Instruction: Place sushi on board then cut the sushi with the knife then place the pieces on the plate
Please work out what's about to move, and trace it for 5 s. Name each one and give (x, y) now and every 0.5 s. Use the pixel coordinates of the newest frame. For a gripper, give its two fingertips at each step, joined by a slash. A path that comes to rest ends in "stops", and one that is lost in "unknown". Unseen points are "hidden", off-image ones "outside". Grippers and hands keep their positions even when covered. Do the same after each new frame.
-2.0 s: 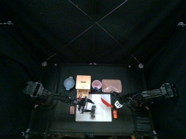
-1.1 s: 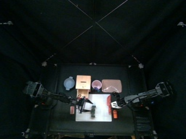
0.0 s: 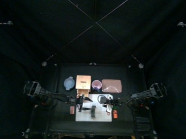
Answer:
dark green sushi piece: (94, 107) (94, 107) (94, 107) (94, 107) (94, 106) (95, 105) (100, 102) (105, 92) (107, 87) (106, 86) (105, 86)
robot's left gripper: (91, 101)/(89, 108) (90, 100)/(89, 107) (85, 98)/(84, 105) (84, 98)/(83, 105) (84, 97)/(83, 104) (83, 97)/(83, 104) (83, 97)/(82, 104) (83, 97)/(82, 104) (83, 97)/(82, 104) (83, 97)/(82, 105) (82, 98)/(81, 105)
robot's right gripper: (104, 107)/(105, 103) (98, 108)/(98, 104) (95, 110)/(96, 103) (95, 108)/(95, 102) (95, 108)/(96, 102) (96, 107)/(96, 104) (103, 105)/(104, 101) (107, 93)/(110, 91) (109, 86)/(112, 85) (108, 85)/(111, 84) (105, 85)/(110, 84)

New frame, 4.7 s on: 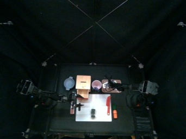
dark green sushi piece: (93, 110) (93, 110) (93, 110) (93, 110) (93, 110) (93, 110) (93, 110) (93, 109) (95, 107) (106, 99) (111, 90)
robot's right gripper: (107, 85)/(111, 84) (105, 86)/(111, 85) (105, 89)/(110, 87) (101, 105)/(104, 100) (99, 109)/(100, 103) (94, 113)/(94, 107) (94, 112)/(95, 107) (94, 112)/(95, 106) (96, 110)/(97, 106) (107, 100)/(108, 97) (111, 90)/(114, 87)

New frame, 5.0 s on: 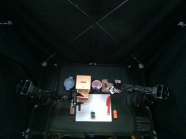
dark green sushi piece: (111, 90) (110, 87) (109, 85) stops
dark green sushi piece: (93, 113) (93, 113) (93, 113) (93, 113) (93, 113) (93, 113) (93, 113) (93, 113) (93, 113) (93, 112) (96, 110)
robot's right gripper: (111, 90)/(114, 87) (112, 84)/(115, 83) (112, 84)/(115, 83) (110, 87)/(114, 85) (109, 86)/(113, 85) (108, 89)/(112, 85) (103, 104)/(105, 99) (95, 113)/(96, 107) (94, 115)/(95, 109) (94, 115)/(95, 109) (97, 112)/(97, 108)

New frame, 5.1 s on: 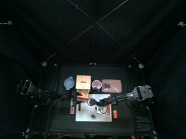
dark green sushi piece: (97, 109) (109, 94) (112, 86) (112, 86) (112, 86) hidden (112, 86) stops
robot's right gripper: (99, 110)/(100, 106) (111, 95)/(113, 92) (114, 86)/(117, 85) (114, 86)/(117, 86) (113, 87)/(118, 86) (108, 88)/(112, 86) (99, 108)/(101, 102) (96, 113)/(97, 107) (95, 118)/(96, 112) (94, 120)/(94, 114) (94, 118)/(95, 114)

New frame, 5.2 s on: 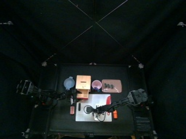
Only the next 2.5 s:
dark green sushi piece: (94, 114) (102, 105) (110, 95) (117, 88) stops
robot's right gripper: (96, 116)/(96, 112) (105, 102)/(106, 98) (116, 95)/(118, 93) (119, 88)/(122, 87) (117, 87)/(121, 86) (116, 87)/(121, 86)

